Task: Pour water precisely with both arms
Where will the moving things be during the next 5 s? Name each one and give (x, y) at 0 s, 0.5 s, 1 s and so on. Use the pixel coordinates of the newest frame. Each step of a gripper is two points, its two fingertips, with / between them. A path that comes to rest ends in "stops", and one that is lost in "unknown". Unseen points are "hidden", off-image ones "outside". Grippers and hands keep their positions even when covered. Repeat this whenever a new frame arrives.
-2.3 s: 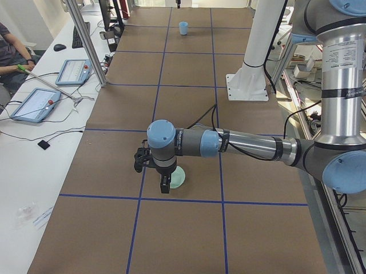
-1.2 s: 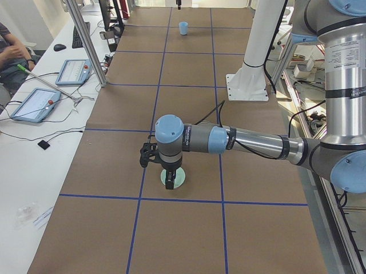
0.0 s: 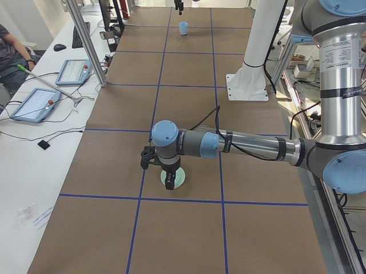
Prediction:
pale green bowl: (173, 178) (173, 178) (173, 178) (173, 178) (173, 178) hidden hidden (182, 84) stops
robot's left gripper: (172, 187)/(175, 168) (168, 193)/(171, 175) (169, 194)/(171, 177) (169, 196)/(172, 181) (170, 189)/(171, 186) (167, 161)/(168, 161) (176, 117)/(176, 117) (185, 92)/(185, 91) (185, 86)/(185, 86) stops

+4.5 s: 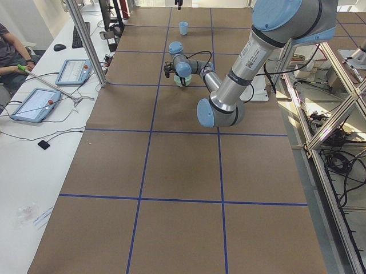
robot's left gripper: (185, 86)/(184, 86) (184, 88)/(184, 88) (182, 87)/(181, 80) (181, 80)/(180, 69) (179, 80)/(178, 69) (177, 82)/(175, 71) (177, 82)/(175, 71) (178, 85)/(175, 74) stops
robot's right gripper: (179, 9)/(176, 4) (179, 9)/(176, 4) (179, 9)/(176, 4) (184, 9)/(181, 4) (190, 11)/(186, 7) (193, 15)/(189, 12) (194, 19)/(189, 15) (193, 23)/(187, 19) stops

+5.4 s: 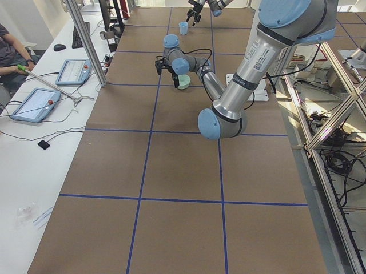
robot's right gripper: (192, 25)/(186, 21) (192, 26)/(186, 22) (190, 26)/(185, 22) (189, 27)/(183, 23) (188, 29)/(183, 25) (188, 30)/(182, 26) stops

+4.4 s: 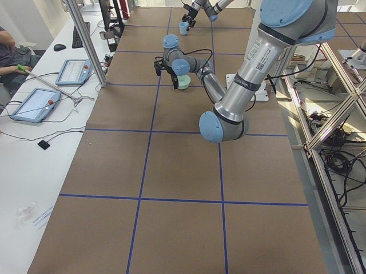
light blue cup: (183, 28) (183, 28) (181, 29) (175, 30) (172, 36) (171, 43) (179, 53) (183, 61) (183, 66) (182, 68) (181, 68)
robot's left gripper: (176, 89)/(173, 78) (176, 89)/(174, 78) (176, 87)/(174, 76) (172, 88)/(170, 77) (166, 96)/(167, 84) (161, 103)/(163, 91) (160, 107)/(162, 95) (160, 110)/(162, 98) (160, 112)/(163, 101) stops
robot's right gripper: (186, 30)/(181, 26) (185, 30)/(181, 26) (183, 29)/(179, 26) (178, 31)/(173, 28) (173, 38)/(168, 35) (174, 49)/(170, 45) (185, 60)/(180, 55) (189, 65)/(183, 60) (188, 70)/(182, 64) (188, 69)/(181, 63) (187, 67)/(179, 62)

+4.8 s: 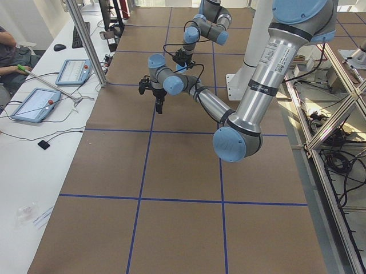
light blue cup: (181, 68) (182, 68) (182, 68) (183, 68) (183, 67) (184, 63) (185, 60) (184, 53) (181, 44) (180, 37) (181, 33)
robot's right gripper: (187, 68)/(180, 63) (187, 67)/(180, 62) (188, 66)/(180, 61) (189, 65)/(181, 61) (189, 65)/(181, 60) (188, 67)/(181, 61) (190, 63)/(184, 56) (188, 58)/(183, 52) (183, 48)/(180, 43) (182, 39)/(179, 35) (183, 35)/(180, 31)

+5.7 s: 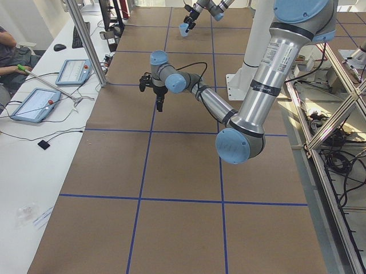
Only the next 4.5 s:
robot's left gripper: (161, 112)/(163, 100) (161, 112)/(163, 100) (161, 111)/(163, 99) (161, 111)/(163, 99) (161, 111)/(163, 99) (161, 110)/(163, 98) (161, 110)/(163, 98) (161, 111)/(163, 99) (161, 112)/(163, 100) (166, 104)/(167, 93)
robot's right gripper: (186, 31)/(182, 28) (186, 31)/(183, 27) (186, 31)/(183, 27) (186, 31)/(183, 28) (186, 32)/(183, 28) (187, 31)/(183, 26) (190, 29)/(186, 24) (196, 25)/(192, 20) (194, 21)/(190, 17) (185, 18)/(182, 13)

